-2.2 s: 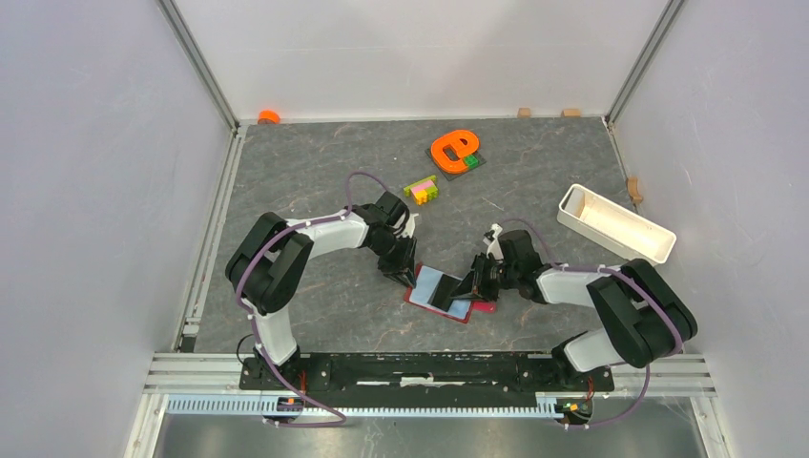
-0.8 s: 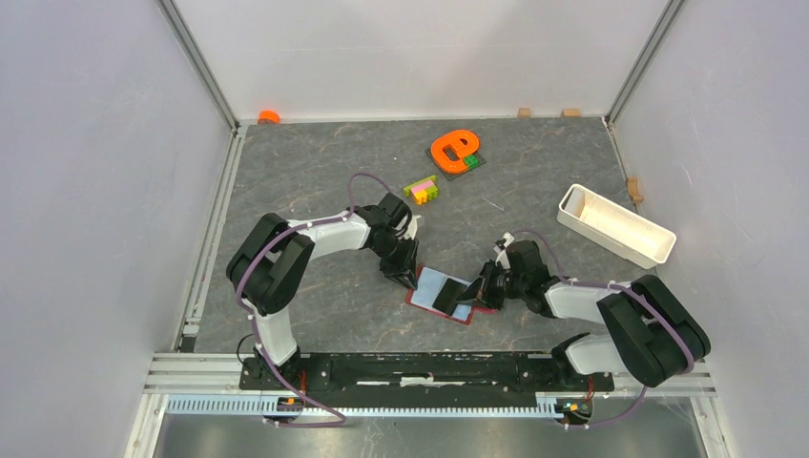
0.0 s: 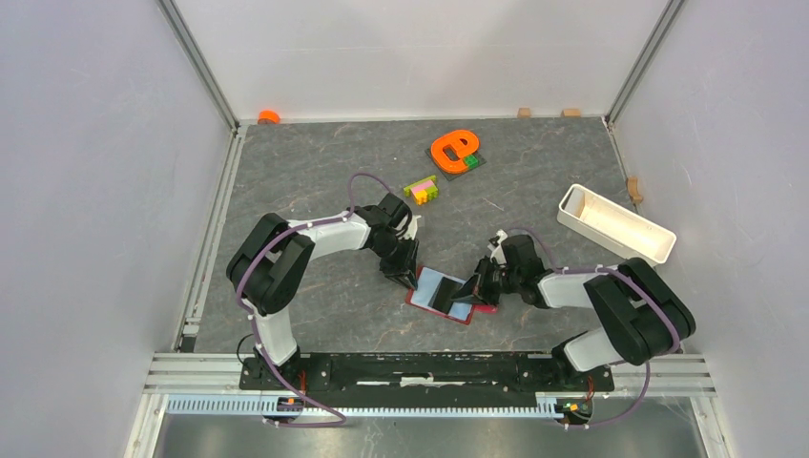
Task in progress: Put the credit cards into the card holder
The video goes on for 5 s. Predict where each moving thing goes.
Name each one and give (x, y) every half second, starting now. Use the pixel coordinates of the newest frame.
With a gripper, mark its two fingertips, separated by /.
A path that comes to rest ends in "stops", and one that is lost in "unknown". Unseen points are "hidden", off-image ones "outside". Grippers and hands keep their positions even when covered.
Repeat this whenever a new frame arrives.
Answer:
red card holder: (442, 295) (442, 295) (443, 294) (452, 292) (461, 290) stops
robot's left gripper: (413, 288)/(416, 288) (413, 288)/(416, 288) (413, 289)/(417, 289) (416, 291)/(419, 291) (422, 289)/(427, 289) (425, 295)/(427, 295) (424, 296)/(426, 296) (393, 250)/(416, 251) (364, 208)/(393, 207) stops
robot's right gripper: (453, 298)/(453, 298) (448, 295)/(448, 295) (442, 293)/(442, 293) (447, 285)/(451, 287) (453, 286)/(462, 288) (447, 288)/(455, 290) (441, 285)/(451, 286) (477, 215)/(510, 216) (544, 195)/(578, 200) (552, 202)/(584, 211) (549, 194)/(578, 203)

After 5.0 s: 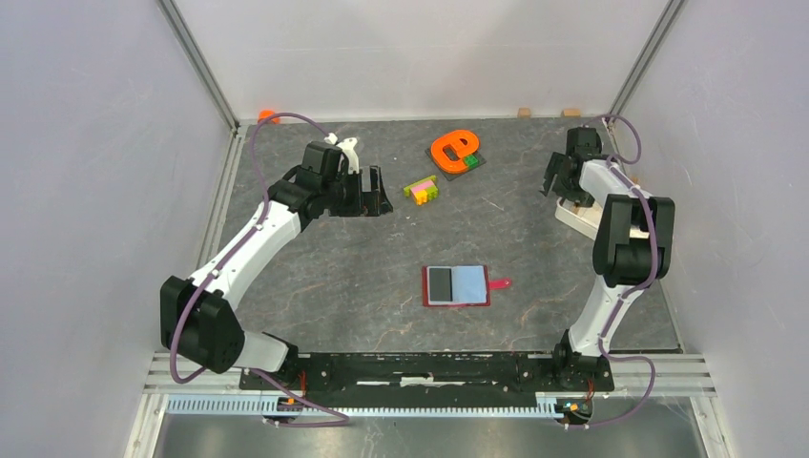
gold credit card: hidden hidden (576, 205) (577, 204) (575, 205) (573, 202) (570, 198) (530, 210) (487, 223) (446, 236) (437, 243)
robot's left gripper: (361, 209)/(391, 209) (363, 210)/(392, 210) (364, 211)/(393, 211) (364, 213)/(393, 212) (365, 215)/(394, 214) (366, 216)/(395, 215) (368, 216)/(396, 216) (368, 221)/(396, 220) (390, 223)/(413, 227) (421, 237)/(435, 243) (430, 241)/(434, 243)
robot's right gripper: (549, 194)/(578, 203) (558, 187)/(575, 193) (557, 190)/(575, 196) (571, 191)/(601, 202) (563, 202)/(586, 210) (567, 196)/(582, 201) (573, 195)/(574, 196) (579, 180)/(579, 180) (514, 202)/(514, 202) (447, 241)/(447, 241) (438, 249)/(438, 249)

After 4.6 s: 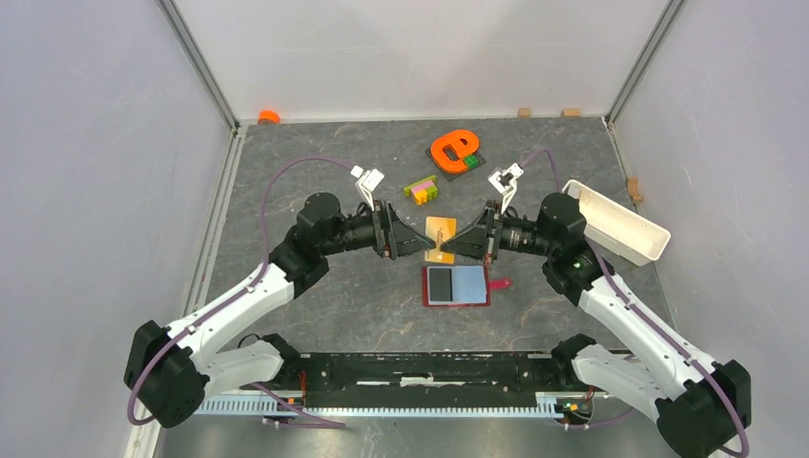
gold credit card: (440, 239) (436, 244) (435, 249) (437, 263) (439, 277) (441, 285) (446, 285) (449, 285) stops
robot's left gripper: (424, 239)/(434, 243) (434, 247)/(437, 248) (436, 254)/(436, 254) (438, 287)/(438, 287) (442, 290)/(442, 290) (445, 289)/(445, 289) (448, 289)/(448, 289) stops
robot's right gripper: (442, 245)/(442, 245) (438, 250)/(438, 250) (452, 249)/(474, 240) (501, 286)/(524, 284) (503, 283)/(511, 282) (506, 282)/(506, 282) stops

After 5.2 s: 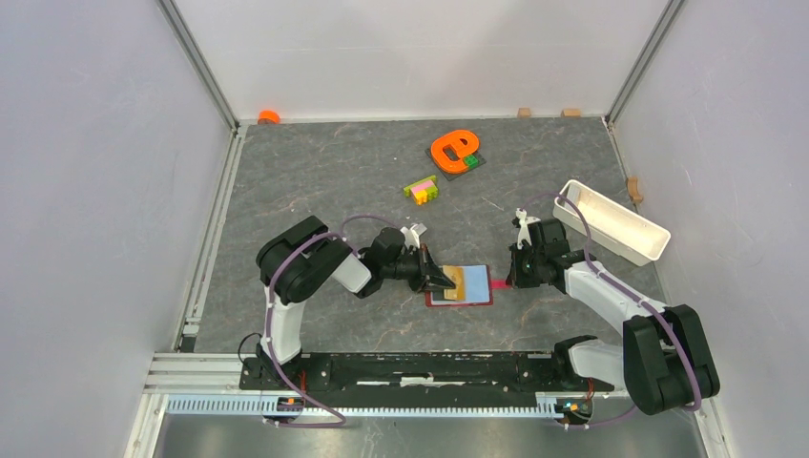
red card holder: (459, 286) (460, 286) (460, 286) (460, 286) (460, 286) (460, 286) (460, 286) (462, 284) (463, 280) (466, 275) (469, 271)
gold credit card: (454, 283) (453, 283) (453, 283) (456, 285) (460, 286) (462, 287) (463, 286) (464, 282) (467, 278) (469, 275) (471, 272)
robot's left gripper: (455, 287)/(455, 287) (458, 288)/(459, 287) (443, 280)/(454, 278) (444, 288)/(456, 285) (450, 287)/(461, 285) (445, 283)/(464, 290) (437, 281)/(457, 305) (438, 277)/(459, 303) (439, 272)/(462, 295) (445, 270)/(472, 290) (442, 271)/(470, 288)

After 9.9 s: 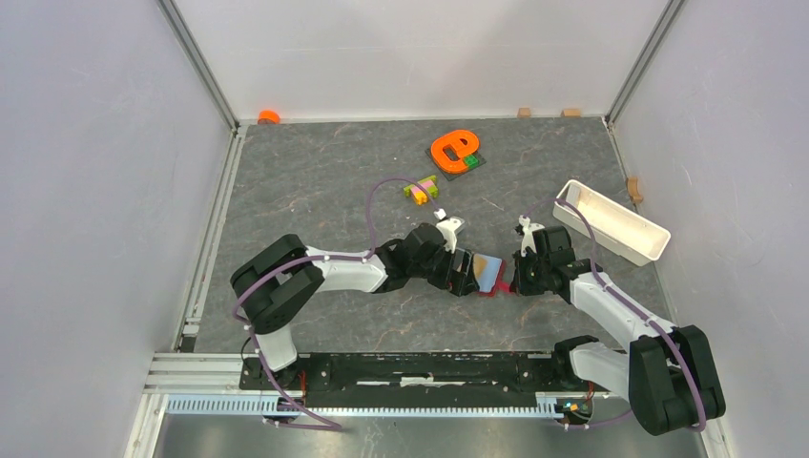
robot's left gripper: (454, 277)/(478, 288) (443, 265)/(465, 286) (438, 264)/(456, 287) (439, 259)/(458, 282) (441, 258)/(462, 279) (445, 258)/(467, 277) (446, 270)/(466, 294) (457, 262)/(483, 274) (453, 270)/(479, 275) (464, 275)/(489, 278) (472, 276)/(496, 280)

